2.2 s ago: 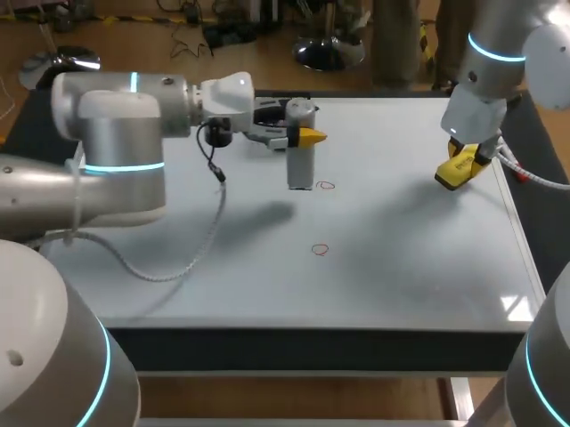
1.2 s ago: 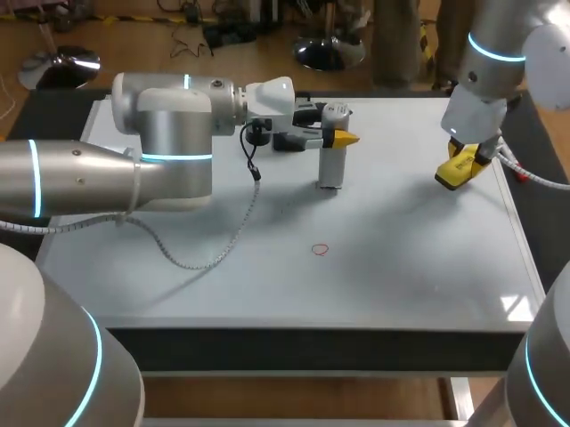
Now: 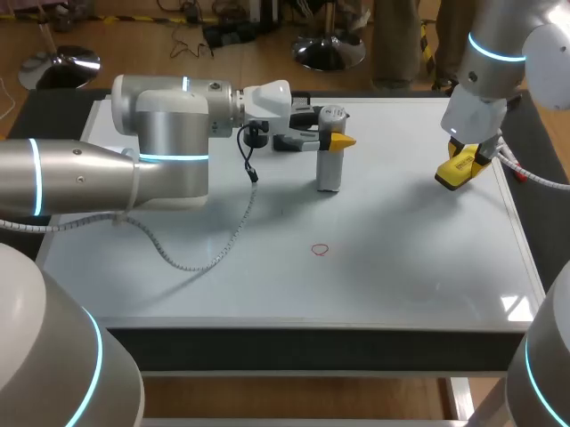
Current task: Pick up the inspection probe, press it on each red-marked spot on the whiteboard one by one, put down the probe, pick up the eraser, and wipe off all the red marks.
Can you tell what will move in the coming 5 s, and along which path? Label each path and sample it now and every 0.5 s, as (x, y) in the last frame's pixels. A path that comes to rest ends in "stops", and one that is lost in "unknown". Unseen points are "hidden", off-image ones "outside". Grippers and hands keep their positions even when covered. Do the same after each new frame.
grey inspection probe: (330, 149) (331, 141) (336, 107) (340, 69) (341, 50) (342, 41) (341, 39) (341, 39) hidden hidden (341, 39)
yellow whiteboard eraser: (461, 165) (461, 165) (461, 165) (461, 165) (461, 165) (461, 165) (453, 166) (402, 171) (346, 174) (319, 177) (312, 182)
robot's left gripper: (345, 126) (345, 126) (351, 83) (356, 42) (356, 16) stops
robot's right gripper: (465, 164) (465, 164) (465, 164) (465, 164) (465, 164) (465, 164) (459, 163) (405, 167) (348, 169) (317, 170) (311, 178)

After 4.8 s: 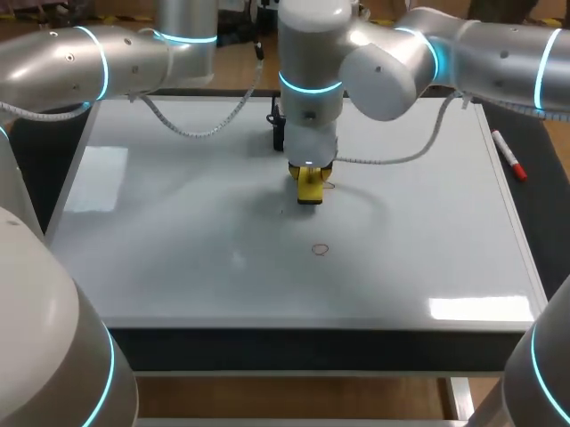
grey inspection probe: (341, 39) (341, 39) hidden hidden (341, 39) (341, 39) (341, 39) (341, 39) (345, 47) (346, 68) (346, 117)
yellow whiteboard eraser: (310, 181) (314, 185) (334, 182) (354, 179) (399, 159) (447, 160) (460, 165) stops
robot's left gripper: (358, 14) (358, 14) (358, 14) (358, 14) (358, 14) (358, 14) (358, 14) (358, 14) (362, 22) (364, 44) (364, 95)
robot's right gripper: (310, 176) (314, 181) (331, 179) (357, 175) (401, 156) (450, 159) (466, 165) stops

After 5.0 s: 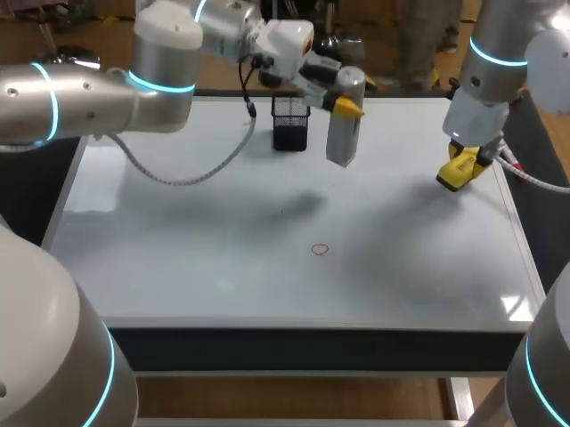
grey inspection probe: (346, 117) (340, 145) (335, 173) (331, 194) (329, 202) (326, 211) (325, 210) (325, 206) (301, 171) (264, 139) (228, 120)
robot's left gripper: (364, 95) (349, 139) (347, 165) (347, 180) (344, 188) (343, 193) (340, 192) (342, 189) (318, 154) (276, 118) (237, 101)

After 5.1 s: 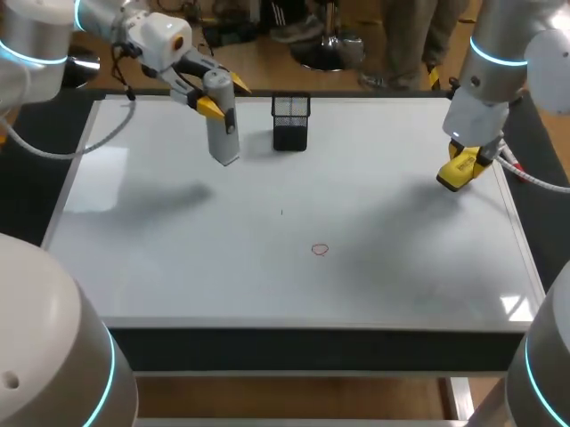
grey inspection probe: (221, 117) (211, 109) (208, 105) stops
yellow whiteboard eraser: (462, 166) (462, 166) (456, 171) (434, 187) (387, 216) (337, 238) (307, 247) (312, 246) (333, 242) (351, 227) (367, 202)
robot's left gripper: (232, 98) (218, 87) stops
robot's right gripper: (466, 165) (466, 165) (466, 165) (441, 181) (391, 212) (335, 235) (304, 242) (310, 243) (334, 238) (352, 230) (371, 193)

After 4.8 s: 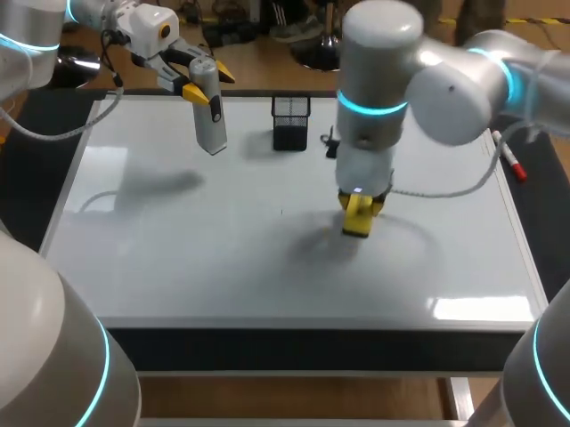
yellow whiteboard eraser: (360, 210) (377, 189) (380, 184) (374, 158) (369, 142) (363, 135) (359, 135) stops
robot's right gripper: (360, 209) (379, 183) (379, 183) (374, 155) (368, 136) (363, 134) (359, 131) (357, 130) (379, 123) (411, 105) (431, 92)

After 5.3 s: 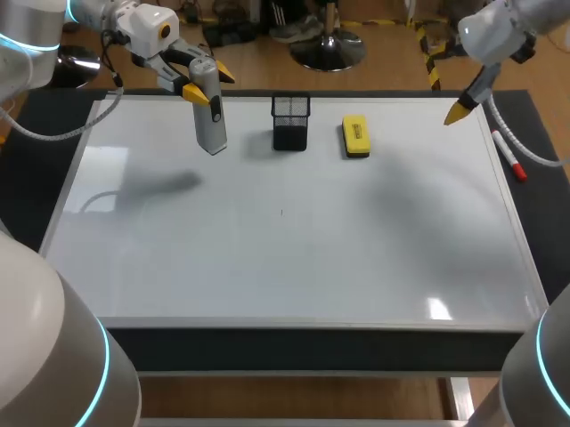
grey inspection probe: (208, 105) (208, 105) (208, 105) (210, 91) (232, 76) (255, 61) (272, 55) (284, 58) (290, 61) (291, 68) (291, 72)
robot's left gripper: (218, 86) (218, 86) (218, 86) (223, 67) (243, 45) (266, 32) (286, 31) (297, 30) (302, 33) (303, 40) (303, 47)

